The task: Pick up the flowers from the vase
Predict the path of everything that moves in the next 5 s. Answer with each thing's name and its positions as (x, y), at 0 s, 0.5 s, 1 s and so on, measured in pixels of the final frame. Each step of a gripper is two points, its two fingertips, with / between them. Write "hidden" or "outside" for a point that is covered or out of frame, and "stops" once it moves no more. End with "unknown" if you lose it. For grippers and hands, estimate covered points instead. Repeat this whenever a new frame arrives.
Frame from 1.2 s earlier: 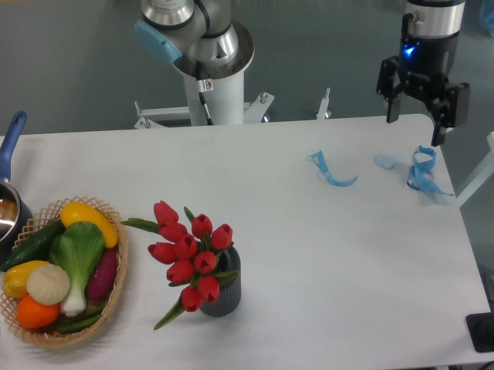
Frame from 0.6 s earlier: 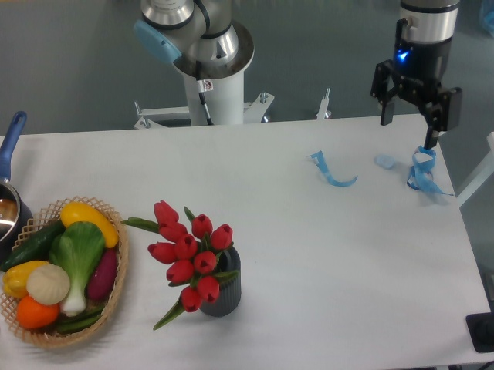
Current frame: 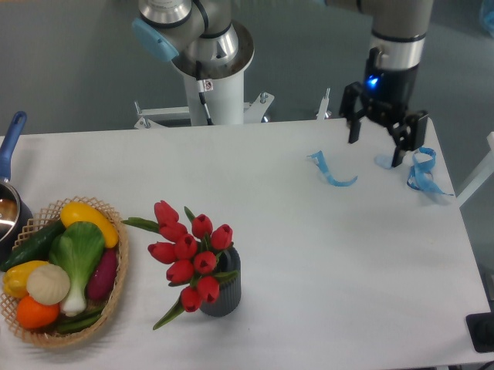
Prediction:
red tulip bouquet: (192, 260) (192, 260) (192, 260) (192, 260) (192, 260) (192, 260) (192, 260) (192, 260) (193, 260) (209, 248) (233, 228)
gripper: (396, 161)/(356, 140) (344, 191)/(302, 169) (302, 216)/(262, 191) (270, 235)/(233, 205) (245, 250)/(211, 218) (227, 263)/(195, 229) (219, 273)/(186, 238) (207, 270)/(189, 251) (206, 265)/(196, 256) (213, 256)/(202, 247) (245, 244)/(230, 234)

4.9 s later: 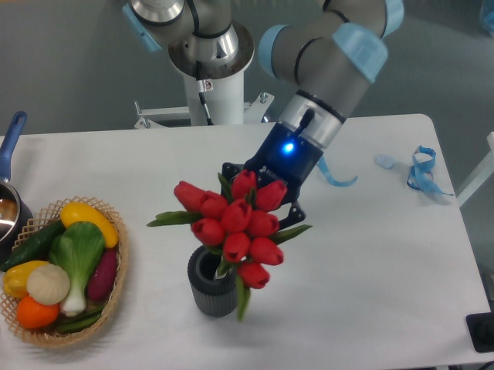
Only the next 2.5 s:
red tulip bouquet: (233, 231) (232, 217) (231, 202) (250, 190) (338, 188) (387, 187)
gripper: (239, 247)/(225, 237) (249, 240)/(234, 230) (237, 228)/(222, 218) (228, 207)/(213, 197) (336, 198)/(318, 190) (393, 220)/(376, 214)

